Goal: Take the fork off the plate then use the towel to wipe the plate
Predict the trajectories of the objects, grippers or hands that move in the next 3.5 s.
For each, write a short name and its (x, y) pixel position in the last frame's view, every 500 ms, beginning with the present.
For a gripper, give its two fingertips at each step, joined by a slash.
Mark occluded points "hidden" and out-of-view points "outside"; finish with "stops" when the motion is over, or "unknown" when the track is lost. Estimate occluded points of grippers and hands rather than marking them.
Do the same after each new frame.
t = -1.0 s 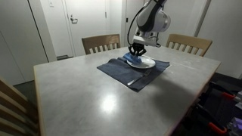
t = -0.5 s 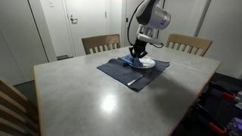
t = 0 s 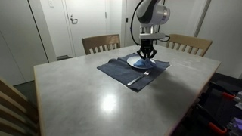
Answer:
blue towel: (145, 63) (148, 64) (144, 61) (136, 56) (127, 50) (113, 56) (111, 61) (109, 67)
gripper: (148, 65)/(147, 65) (152, 66)/(151, 66) (149, 63)/(148, 64) (139, 56)/(138, 57) (129, 50)/(128, 50) (116, 55)/(114, 56) (112, 64)/(111, 64) (112, 67)/(111, 67)

